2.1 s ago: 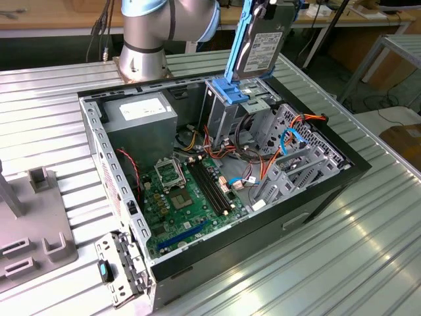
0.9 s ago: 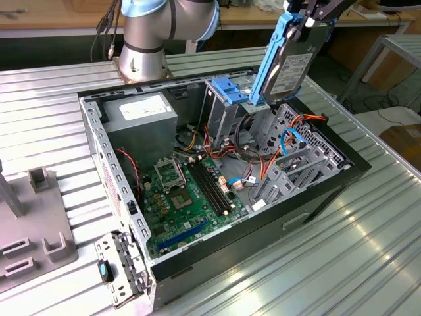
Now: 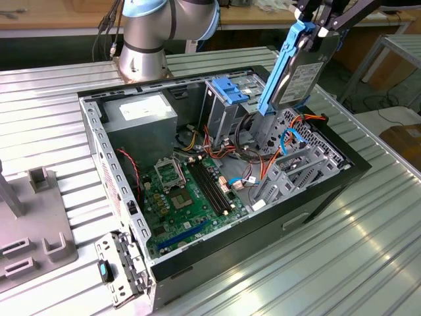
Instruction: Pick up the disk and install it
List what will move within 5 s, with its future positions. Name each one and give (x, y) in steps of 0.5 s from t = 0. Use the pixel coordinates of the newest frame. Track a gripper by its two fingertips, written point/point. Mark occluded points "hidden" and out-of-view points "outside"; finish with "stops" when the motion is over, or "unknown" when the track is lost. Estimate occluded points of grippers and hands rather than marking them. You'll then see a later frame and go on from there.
hard disk in blue caddy: (300, 68) (301, 69) (303, 70) (309, 77) (322, 90) (331, 104) (330, 112) (326, 119) (322, 124) (321, 126) (319, 128)
gripper: (298, 38)/(310, 48) (298, 38)/(310, 48) (298, 39)/(310, 49) (310, 48)/(323, 59) (328, 63)/(343, 75) (341, 77)/(356, 89) (336, 85)/(351, 97) (332, 93)/(346, 105) (326, 95)/(339, 107) (323, 100)/(336, 112) (322, 101)/(335, 113)

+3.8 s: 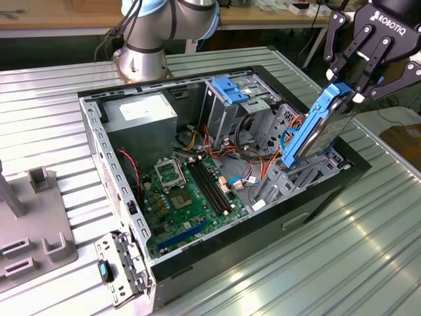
hard disk in blue caddy: (323, 123) (321, 125) (320, 127) (319, 129) (317, 131) (314, 136) (309, 143) (305, 148) (301, 156) (295, 165) (288, 175)
gripper: (327, 96)/(341, 108) (324, 98)/(338, 110) (323, 100)/(336, 112) (321, 103)/(334, 115) (320, 105)/(333, 116) (317, 110)/(329, 122) (310, 120)/(322, 132) (306, 127)/(317, 139) (299, 138)/(309, 150) stops

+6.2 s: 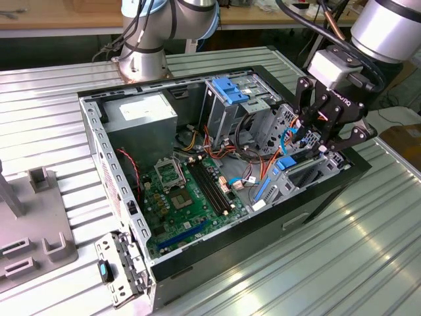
gripper: (299, 138)/(313, 153) (301, 138)/(315, 152) (307, 134)/(321, 148) (308, 134)/(322, 148) (308, 134)/(322, 148) (308, 134)/(322, 148) (315, 141)/(315, 141) (315, 141)/(315, 141) (314, 139)/(314, 140) (312, 137)/(312, 138) (306, 131)/(318, 144)

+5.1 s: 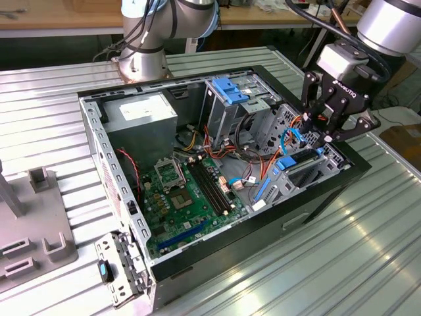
gripper: (306, 132)/(318, 144) (303, 135)/(314, 148) (302, 136)/(314, 148) (300, 140)/(311, 152) (298, 141)/(310, 153) (298, 141)/(310, 153) (299, 142)/(310, 154) (299, 141)/(310, 153) (298, 139)/(309, 152) (296, 137)/(307, 149) (297, 138)/(307, 149)

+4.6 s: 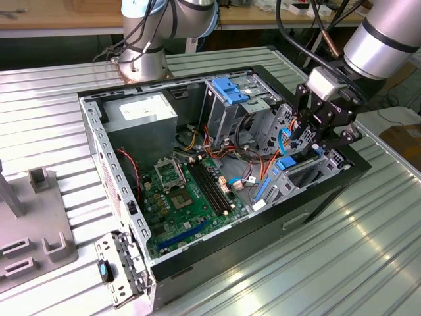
gripper: (296, 137)/(307, 149) (298, 139)/(305, 148) (296, 136)/(301, 143) (294, 134)/(300, 141) (296, 136)/(298, 139) (296, 136)/(298, 139) (297, 137)/(299, 139) (301, 139)/(303, 142) (305, 144)/(307, 147) stops

